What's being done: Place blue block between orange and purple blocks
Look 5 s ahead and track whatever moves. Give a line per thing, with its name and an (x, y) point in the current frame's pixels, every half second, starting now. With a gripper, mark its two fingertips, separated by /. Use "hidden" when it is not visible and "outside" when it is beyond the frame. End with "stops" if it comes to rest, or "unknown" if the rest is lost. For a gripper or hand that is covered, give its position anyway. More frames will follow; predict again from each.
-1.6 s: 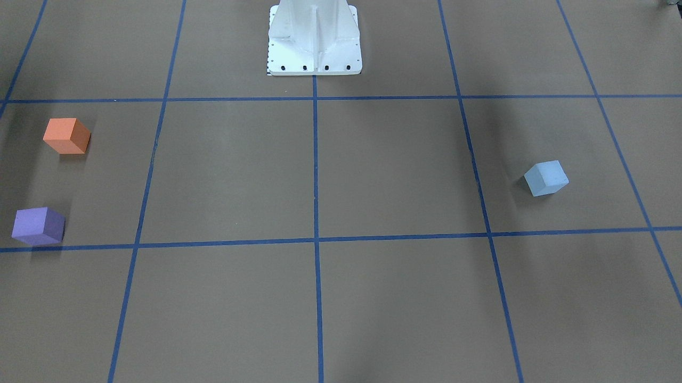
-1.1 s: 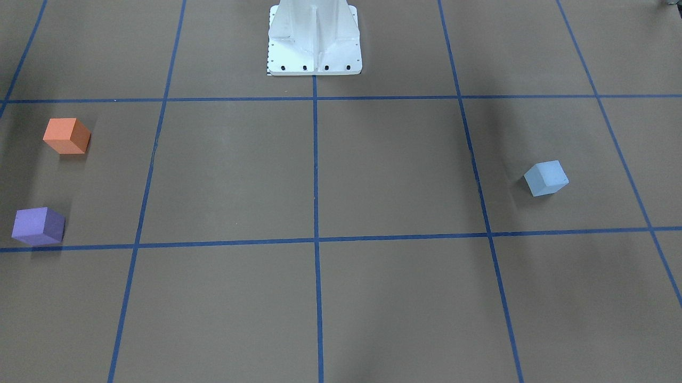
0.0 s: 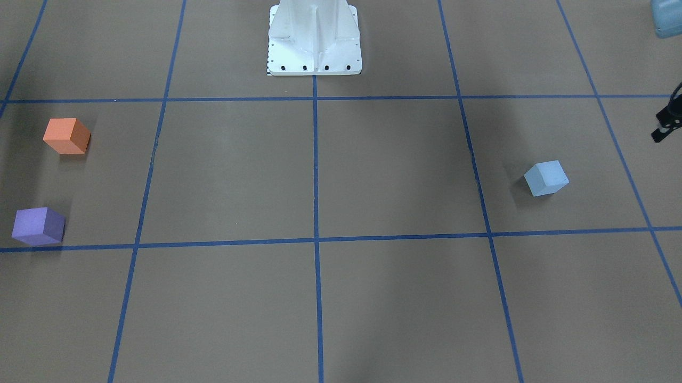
light blue block: (546, 178) (546, 178) (543, 175) (536, 170) (529, 164) (462, 170) (367, 182) (318, 189) (313, 189) stops
robot's left gripper: (644, 144)/(603, 146) (583, 166)/(548, 172) (570, 174)/(536, 180) (554, 171)/(527, 174) (543, 155)/(521, 159) (457, 149)/(431, 151) (351, 166)/(327, 166) (324, 184)/(302, 184) (324, 185)/(301, 185) (345, 183)/(305, 183) (429, 190)/(383, 192)
robot's right gripper: outside outside outside outside outside outside outside outside outside (95, 100)/(38, 105) (236, 103)/(182, 103)

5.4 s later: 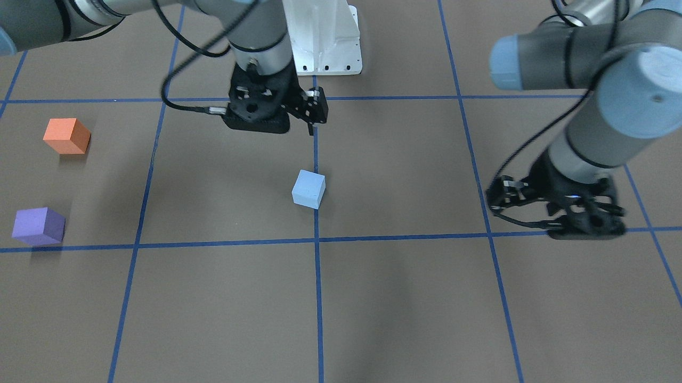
light blue block: (309, 189) (309, 189) (309, 189) (309, 189) (309, 189) (253, 170) (183, 154) (91, 148) (65, 159) (43, 170) (29, 179)
robot's left gripper: (559, 212)/(508, 210) (644, 214)/(591, 208) (649, 213)/(596, 208) (648, 213)/(596, 208) (648, 214)/(597, 208) (649, 214)/(597, 207) (673, 214)/(619, 202) outside/(680, 191) outside stops
robot's right gripper: (317, 134)/(271, 131) (341, 168)/(302, 162) (334, 178)/(296, 172) (329, 184)/(293, 179) (327, 186)/(301, 183) (310, 172)/(285, 170) (194, 145)/(165, 147) (99, 145)/(67, 149) (64, 158)/(37, 163) (53, 171)/(27, 176) (53, 174)/(28, 178)

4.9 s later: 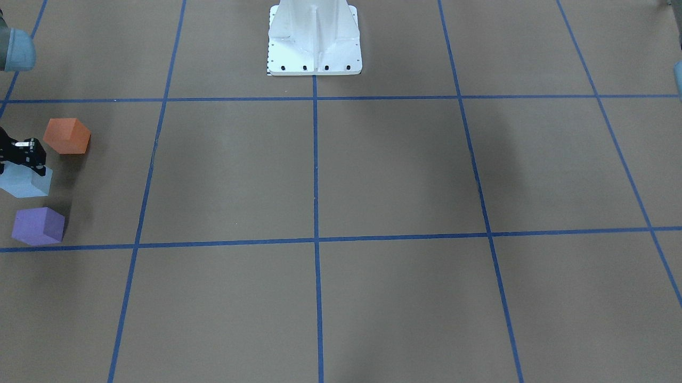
light blue block: (26, 179) (38, 178) (50, 178) (54, 178) stops
robot's right gripper: (51, 174)/(26, 178) (63, 174)/(39, 178) (72, 172)/(48, 176) (79, 171)/(52, 176) (73, 166)/(31, 175) outside outside outside outside outside outside

